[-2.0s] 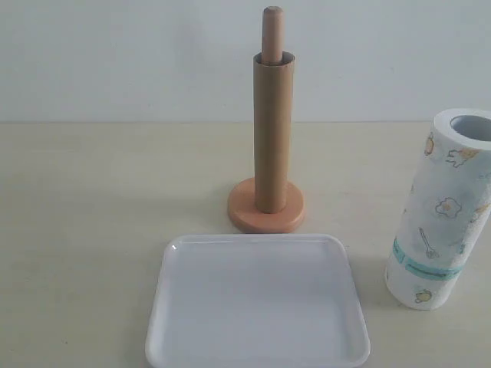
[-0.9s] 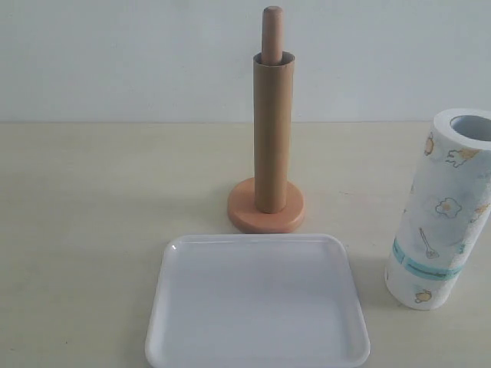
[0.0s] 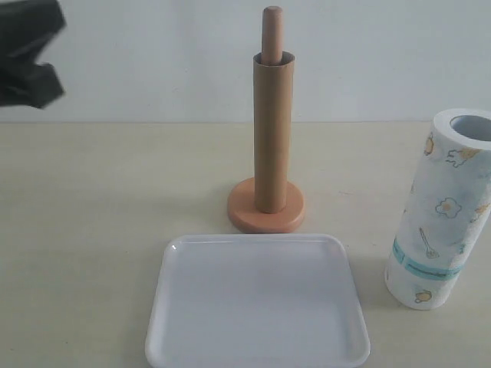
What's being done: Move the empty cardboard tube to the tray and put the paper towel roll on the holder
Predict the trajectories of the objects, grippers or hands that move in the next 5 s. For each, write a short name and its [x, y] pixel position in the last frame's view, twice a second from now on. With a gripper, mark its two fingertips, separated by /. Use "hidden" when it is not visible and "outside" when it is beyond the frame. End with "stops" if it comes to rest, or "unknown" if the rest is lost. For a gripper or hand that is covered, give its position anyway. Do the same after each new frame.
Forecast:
brown cardboard tube: [272, 133] [272, 133] [272, 133] [272, 133] [272, 133] [271, 60] hidden hidden [146, 31] [78, 107] [3, 156]
robot's left gripper: [47, 7]/[51, 8] [177, 97]/[199, 102] [242, 110]/[278, 126] [260, 113]/[296, 128] [267, 121]/[293, 131] [267, 32]/[298, 41] outside outside outside [62, 78]/[104, 98] outside/[23, 171]

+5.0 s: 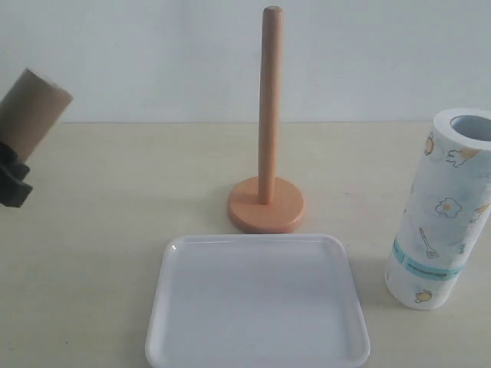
brown cardboard tube: [3, 156] [84, 190] [170, 229] [225, 244] [241, 262] [243, 272] [244, 278] stops
robot's left gripper: outside/[23, 171] [103, 166]/[115, 208] [199, 214]/[203, 255] [244, 229]/[254, 264] [257, 254]/[263, 293] [257, 242]/[272, 295] [236, 216]/[249, 262] [211, 122]/[212, 125] [196, 98]/[198, 102] outside outside

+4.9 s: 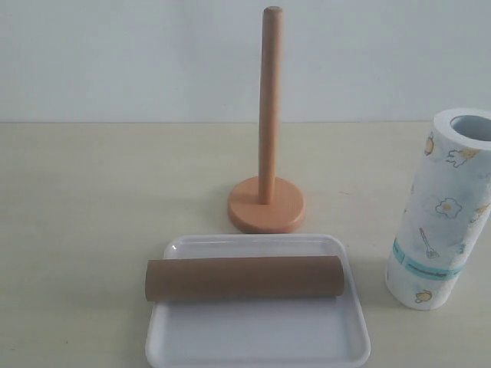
robot's right gripper: outside outside outside outside outside outside outside [489, 220]/[489, 220] [429, 261]/outside [441, 250]/outside [437, 258]/outside

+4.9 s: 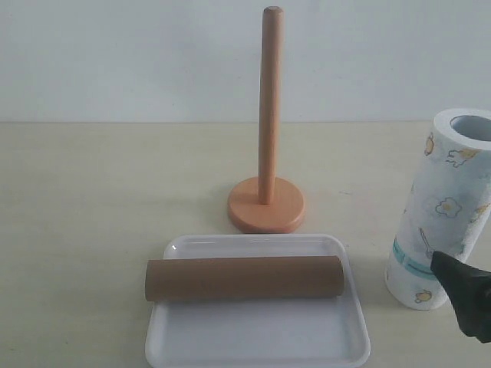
printed paper towel roll: [445, 209] [445, 209] [445, 209] [445, 209] [445, 209] [444, 209] [443, 209] [449, 140] [385, 53] hidden [282, 2]
robot's right gripper: [437, 261]/outside [428, 262]/outside [438, 232]/outside [416, 211]/outside [397, 203]/[471, 185] [402, 197]/[458, 188] [403, 196]/[458, 188] [408, 137]/[468, 124] outside outside outside

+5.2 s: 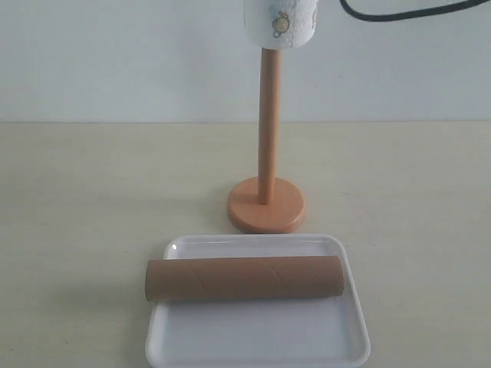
brown cardboard tube: [244, 278] [244, 278] [244, 278] [244, 280] [244, 282] [246, 289] stops
printed paper towel roll: [282, 2] [267, 14] [251, 64] [276, 81] [296, 102] [295, 131] [288, 140] stops
wooden paper towel holder: [268, 130] [268, 130] [263, 129] [275, 130] [284, 132] [286, 138] [281, 140] stops
white plastic tray: [257, 301] [257, 301] [257, 301] [257, 303] [257, 305] [256, 311] stops
robot's right gripper: outside outside [208, 41]/[259, 22] [239, 58]/[292, 47] [257, 98]/[308, 89] [262, 118]/[311, 113] [254, 108]/[320, 102] outside outside outside [422, 31]/[426, 29]

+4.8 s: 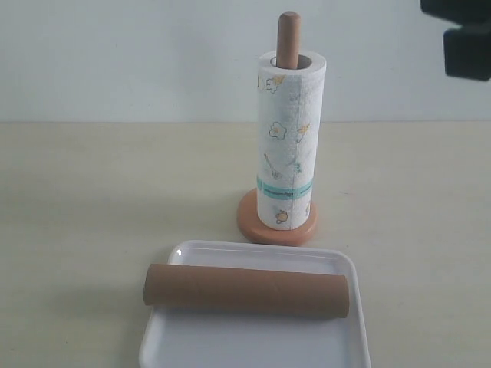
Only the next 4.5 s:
robot's right gripper: outside [422, 35]/[426, 33] outside outside outside outside outside outside stops

